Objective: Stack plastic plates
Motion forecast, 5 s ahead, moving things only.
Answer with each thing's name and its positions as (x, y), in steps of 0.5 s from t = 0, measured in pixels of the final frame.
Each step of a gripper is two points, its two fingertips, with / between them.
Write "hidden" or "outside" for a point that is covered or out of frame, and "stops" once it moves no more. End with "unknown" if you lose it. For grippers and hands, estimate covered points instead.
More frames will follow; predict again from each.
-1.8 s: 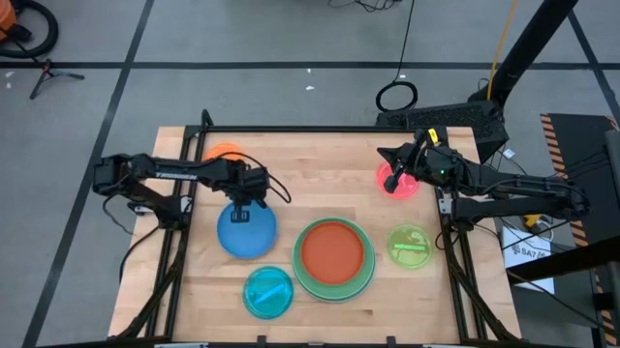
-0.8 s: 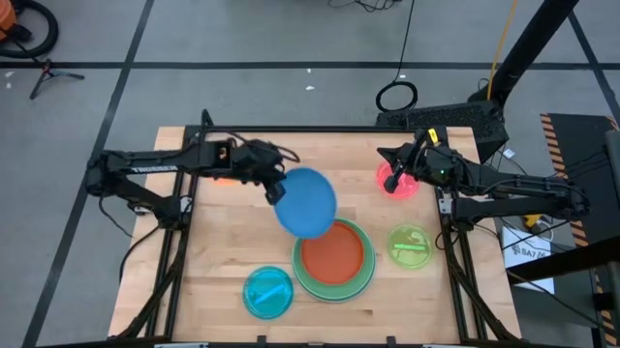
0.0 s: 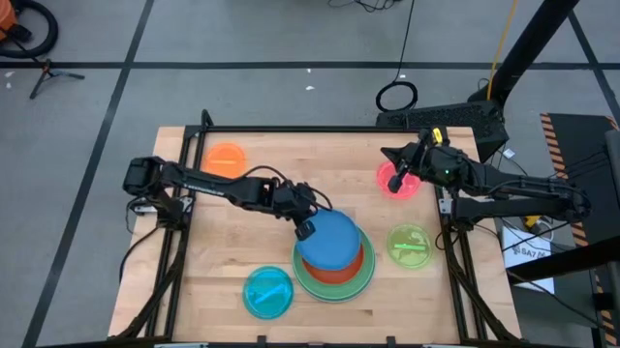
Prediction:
blue plastic plate: (328, 239) (328, 244) (327, 248) (327, 252) (326, 252) (325, 251) (325, 251) (324, 253) (324, 256) stops
robot's left gripper: (311, 212)/(312, 214) (311, 215)/(312, 218) (315, 220)/(316, 223) (315, 223)/(316, 226) (315, 224)/(316, 226) (316, 226)/(317, 228) (316, 223)/(317, 226) (316, 226)/(317, 228) (317, 224)/(317, 225) (316, 217)/(318, 229) (312, 220)/(312, 233)

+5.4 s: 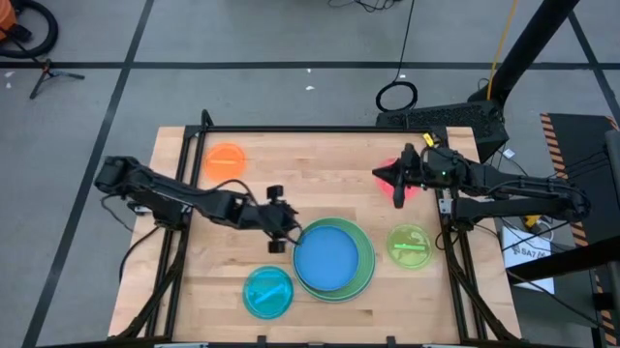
robot's left gripper: (299, 214)/(299, 226) (290, 203)/(289, 215) (267, 175)/(269, 188) (265, 171)/(267, 184) stops
robot's right gripper: (372, 172)/(372, 172) (352, 192)/(352, 192) (341, 196)/(341, 195) (334, 193)/(334, 193) (384, 178)/(384, 178) (365, 169)/(365, 169) (385, 194)/(385, 194) (387, 199)/(388, 192) (387, 197)/(389, 189) stops

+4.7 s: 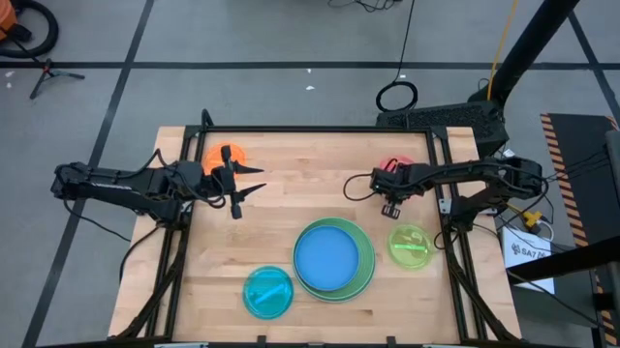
small translucent pink plate: (397, 175) (387, 174) (365, 175) (340, 195) (326, 231) (323, 251) (325, 254) stops
robot's left gripper: (265, 171)/(267, 184) (265, 171)/(267, 183) (265, 171)/(267, 184) (265, 171)/(267, 184) (265, 171)/(267, 184) (265, 171)/(267, 184) (265, 171)/(267, 184) (265, 171)/(267, 184) (261, 168)/(265, 180) (247, 165)/(254, 173) (244, 173)/(250, 180)
robot's right gripper: (390, 194)/(391, 193) (386, 192)/(386, 192) (366, 191)/(366, 191) (346, 211)/(346, 211) (335, 257)/(335, 257) (339, 272)/(339, 272) (343, 272)/(342, 270) (343, 272)/(341, 267) (350, 248)/(350, 243) (358, 230)/(357, 225) (348, 205)/(348, 202)

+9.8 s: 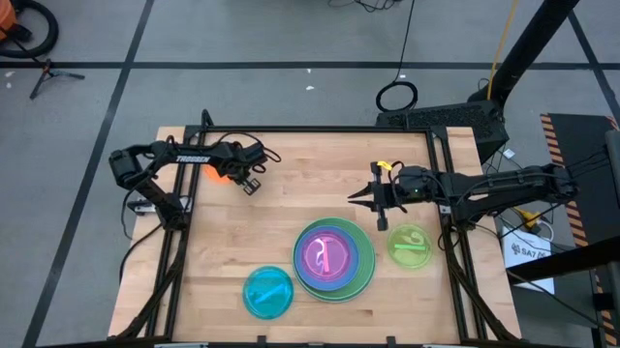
small translucent orange plate: (223, 164) (237, 171) (250, 177) (278, 195) (312, 221) (325, 249) (325, 253) stops
robot's left gripper: (239, 175)/(240, 176) (239, 180)/(239, 180) (248, 190)/(248, 190) (269, 208)/(269, 208) (300, 241)/(300, 241) (314, 265)/(314, 266) (313, 266)/(313, 268) (312, 263)/(310, 269) (296, 241)/(294, 247) (278, 218)/(278, 225) (278, 219)/(277, 226)
robot's right gripper: (348, 200)/(348, 198) (348, 200)/(348, 198) (348, 200)/(348, 198) (353, 199)/(353, 196) (364, 212)/(363, 210) (368, 213)/(367, 210) (368, 213)/(367, 210) (368, 213)/(367, 210) (362, 203)/(362, 200) (376, 240)/(376, 238) (401, 252)/(402, 250)

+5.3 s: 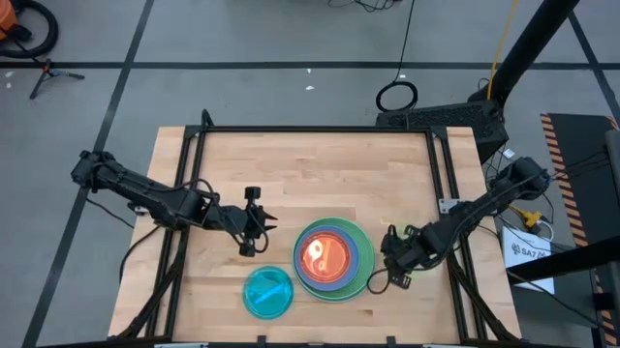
small translucent lime-green plate: (410, 246) (410, 246) (410, 246) (410, 243) (401, 238) (376, 233) (337, 242) (327, 253) stops
robot's left gripper: (277, 219)/(277, 226) (278, 219)/(277, 226) (277, 219)/(277, 226) (277, 219)/(277, 226) (277, 219)/(277, 226) (277, 219)/(277, 226) (277, 219)/(277, 226) (277, 220)/(277, 226) (277, 220)/(277, 226) (276, 221)/(275, 228) (266, 243)/(265, 250)
robot's right gripper: (396, 265)/(397, 262) (401, 269)/(404, 260) (398, 267)/(400, 263) (399, 266)/(399, 266) (401, 256)/(401, 256) (373, 253)/(373, 253) (339, 264)/(339, 264) (335, 274)/(335, 274) (336, 276)/(335, 271) (338, 282)/(338, 273) (337, 281)/(337, 271)

